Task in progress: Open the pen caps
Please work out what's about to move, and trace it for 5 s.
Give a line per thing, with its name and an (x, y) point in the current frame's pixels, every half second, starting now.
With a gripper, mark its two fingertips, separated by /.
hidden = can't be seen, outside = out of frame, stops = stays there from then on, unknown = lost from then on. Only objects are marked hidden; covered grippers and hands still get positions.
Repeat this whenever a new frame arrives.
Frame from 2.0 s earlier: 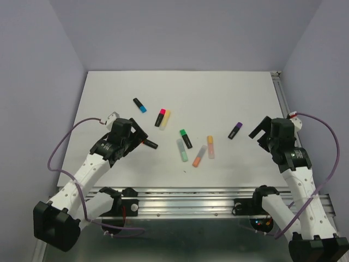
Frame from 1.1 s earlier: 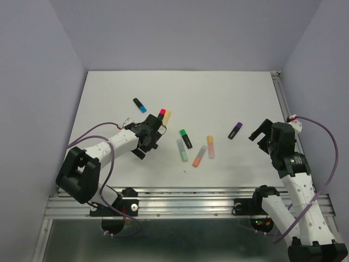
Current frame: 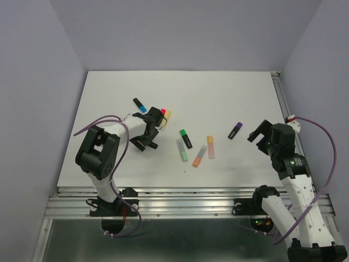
black highlighter with orange tip: (149, 144) (149, 144) (155, 146) (183, 146) (191, 148) (195, 146) (196, 145) (195, 143) (194, 141) (188, 168) hidden
bright orange cap: hidden hidden hidden (184, 136) (195, 138) (198, 136) (199, 135) (198, 134) (199, 127) (227, 87) (245, 101)
robot's left gripper: (143, 149)/(152, 139) (145, 148)/(151, 142) (152, 147)/(157, 145) (179, 145)/(185, 146) (190, 146)/(195, 148) (194, 142)/(198, 144) (194, 142)/(199, 144) (194, 140)/(199, 142) (194, 139)/(199, 140) (183, 168)/(188, 170) (137, 124)/(141, 122)
robot's right gripper: (251, 134)/(268, 145) (252, 133)/(269, 145) (247, 134)/(263, 144) (222, 138)/(233, 144) (205, 130)/(216, 134) (195, 131)/(203, 133) (196, 132)/(197, 132) (196, 130)/(197, 130) (197, 122)/(199, 122) (228, 81)/(230, 83) (248, 101)/(249, 102)

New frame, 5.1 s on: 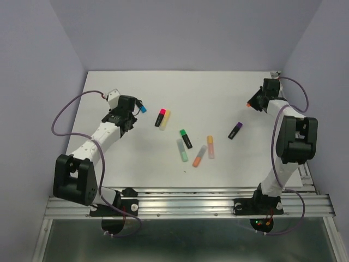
translucent pale green highlighter: (182, 148) (182, 148) (182, 148) (182, 148) (182, 148) (182, 148) (181, 149) (179, 149) (178, 149) (181, 139) (181, 141)
pale green cap: (184, 157) (184, 157) (184, 157) (184, 157) (184, 157) (184, 157) (184, 157) (180, 157) (179, 158) (184, 146) (185, 149)
robot's left gripper: (125, 121)/(129, 119) (112, 126)/(116, 124) (111, 129)/(115, 126) (108, 127)/(120, 120) (123, 115)/(139, 107) (167, 134)/(184, 133) (171, 148)/(187, 147) (174, 149)/(182, 148) (176, 148)/(180, 147) (178, 136)/(182, 134) (180, 142)/(184, 139)
robot's right gripper: (248, 102)/(250, 103) (248, 95)/(250, 96) (246, 101)/(248, 103) (243, 96)/(253, 106) (235, 86)/(249, 95) (240, 104)/(256, 113) (244, 112)/(259, 122) (245, 116)/(260, 127) (226, 124)/(240, 131) (190, 156)/(202, 153) (181, 150)/(190, 147)

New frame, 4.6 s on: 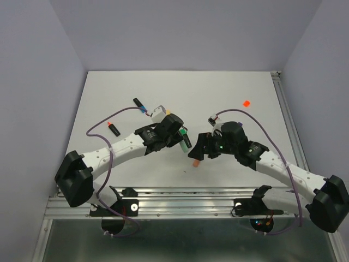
translucent pale green highlighter: (181, 141) (181, 142) (182, 142) (182, 141) (175, 132) (147, 128) (121, 130) (110, 139) stops
pale green cap: (184, 148) (185, 150) (186, 151) hidden (189, 153) hidden hidden (235, 110) (237, 109) stops
robot's left gripper: (178, 139)/(182, 136) (180, 143)/(184, 140) (178, 143)/(182, 140) (178, 141)/(182, 138) (178, 137)/(182, 134) (139, 121)/(142, 117) (113, 129)/(117, 126) (105, 141)/(108, 137) (105, 143)/(114, 133) (115, 129)/(128, 116) (167, 136)/(183, 129)
robot's right gripper: (187, 156)/(199, 152) (180, 149)/(188, 146) (179, 149)/(187, 147) (180, 152)/(183, 151) (183, 153)/(185, 152) (193, 163)/(196, 163) (225, 113)/(228, 114) (234, 109)/(237, 110) (235, 109)/(240, 111) (233, 95)/(248, 105) (241, 115)/(256, 126)

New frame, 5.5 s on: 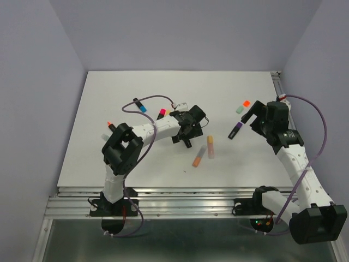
black highlighter with green tip: (187, 140) (185, 141) (183, 142) (184, 142) (192, 140) (198, 137) (198, 137) (199, 133) (207, 113) (204, 123) (200, 134)
robot's left gripper: (180, 140)/(196, 136) (180, 143)/(191, 140) (183, 142)/(188, 141) (182, 139)/(188, 139) (194, 138)/(199, 139) (196, 137)/(201, 138) (196, 138)/(201, 139) (196, 146)/(201, 146) (198, 171)/(202, 172) (189, 144)/(204, 147) (194, 140)/(208, 146)
robot's right gripper: (243, 117)/(259, 127) (243, 122)/(259, 133) (246, 122)/(262, 132) (222, 123)/(235, 129) (191, 123)/(204, 125) (194, 124)/(199, 125) (196, 124)/(198, 124) (194, 127)/(197, 127) (210, 92)/(213, 93) (204, 110)/(206, 111) (194, 120)/(195, 120)

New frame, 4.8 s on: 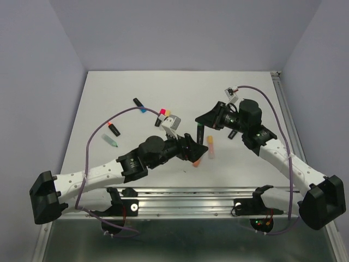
black highlighter with green tip: (200, 134) (199, 134) (200, 137) (201, 139) (191, 137) (194, 153) (186, 137) hidden (134, 131) (130, 126) (125, 122)
bright green cap: (200, 123) (199, 124) (200, 127) (200, 128) (191, 126) (205, 87) (216, 85) hidden hidden (228, 115) (228, 115)
robot's left gripper: (193, 141)/(207, 147) (200, 139)/(212, 145) (202, 136)/(210, 141) (206, 136)/(206, 136) (197, 135)/(198, 136) (199, 156)/(200, 157) (190, 140)/(192, 140) (146, 131)/(148, 129) (132, 132)/(134, 131) (127, 129)/(129, 128) (123, 123)/(125, 122)
robot's right gripper: (195, 120)/(196, 120) (193, 121)/(194, 121) (193, 124)/(194, 124) (194, 123)/(194, 123) (187, 118)/(188, 118) (203, 78)/(205, 79) (217, 80)/(219, 82) (229, 103)/(232, 105) (233, 111)/(236, 112) (231, 102)/(242, 107) (237, 99)/(253, 108)

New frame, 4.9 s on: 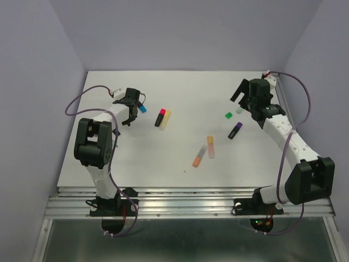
black highlighter with green tip: (127, 120) (121, 128) (120, 128) (120, 128) hidden hidden (120, 128) hidden (120, 128) stops
black highlighter with blue cap: (140, 105) (140, 105) (140, 105) (140, 105) (140, 105) (139, 106) (141, 112) (157, 118) (169, 127) (173, 130) (174, 130)
robot's left gripper: (124, 122)/(126, 121) (118, 126)/(125, 123) (119, 118)/(134, 110) (128, 102)/(142, 95) (131, 106)/(144, 100) (135, 107)/(141, 104) (134, 115)/(139, 113) (153, 115)/(158, 112) (166, 125)/(170, 122) (172, 129)/(176, 126) (171, 128)/(175, 125)
robot's right gripper: (235, 95)/(251, 105) (245, 110)/(262, 120) (246, 115)/(263, 125) (246, 116)/(263, 126) (245, 119)/(263, 128) (247, 118)/(264, 128) (237, 120)/(254, 127) (185, 143)/(198, 139) (166, 144)/(179, 139) (169, 137)/(176, 135) (172, 138)/(174, 137)

